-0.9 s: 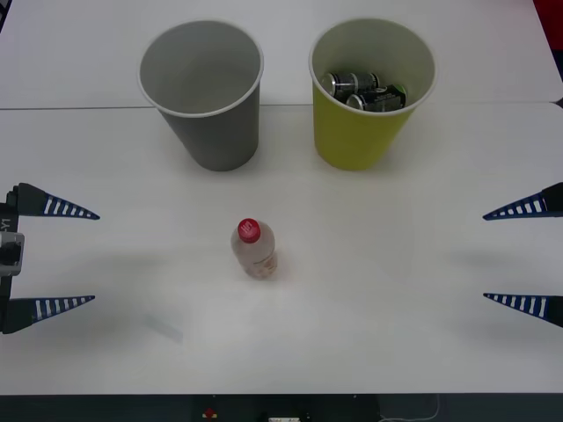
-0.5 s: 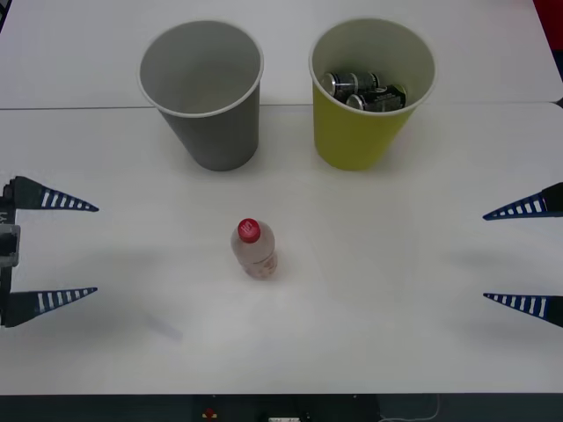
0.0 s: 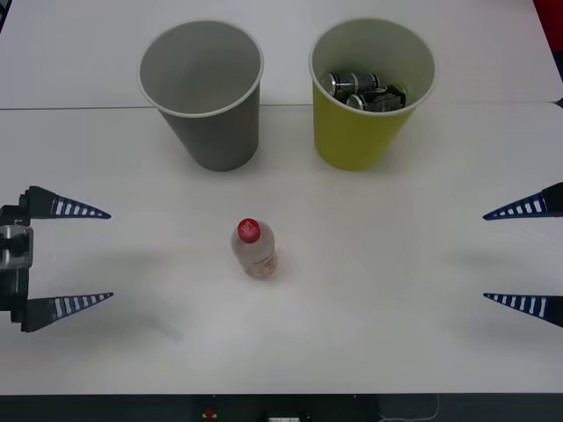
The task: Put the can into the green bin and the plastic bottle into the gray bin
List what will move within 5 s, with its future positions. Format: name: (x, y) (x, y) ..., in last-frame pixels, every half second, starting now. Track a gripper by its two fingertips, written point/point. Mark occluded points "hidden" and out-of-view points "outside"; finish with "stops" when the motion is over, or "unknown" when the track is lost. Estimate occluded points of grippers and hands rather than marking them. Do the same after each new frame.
plastic bottle with red cap: (255, 251) (255, 251) (255, 251) (255, 251) (255, 251) (255, 251) (248, 245) (223, 244) (200, 215) (188, 165) (160, 100)
robot's left gripper: (107, 293)/(105, 222) (135, 293)/(130, 228) (172, 285)/(162, 226) (218, 278)/(205, 223) (254, 271)/(239, 218) (272, 266)/(257, 221) (265, 250)/(261, 238) (244, 249)/(241, 237) (214, 223)/(210, 211) (210, 171)/(202, 162) (181, 107)/(170, 98)

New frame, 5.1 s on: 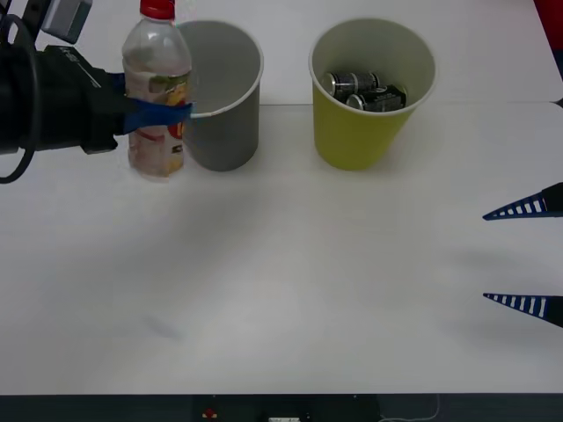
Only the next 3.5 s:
plastic bottle with red cap: (157, 91) (177, 91) (197, 91) (216, 92) (206, 116) (211, 115) (215, 119) (216, 119)
robot's left gripper: (177, 96)/(167, 87) (174, 36)/(164, 29) (199, 5)/outside (214, 18)/outside (199, 53)/(161, 13) (162, 136)/(144, 81) (134, 230)/(131, 162) (127, 278)/(131, 206)

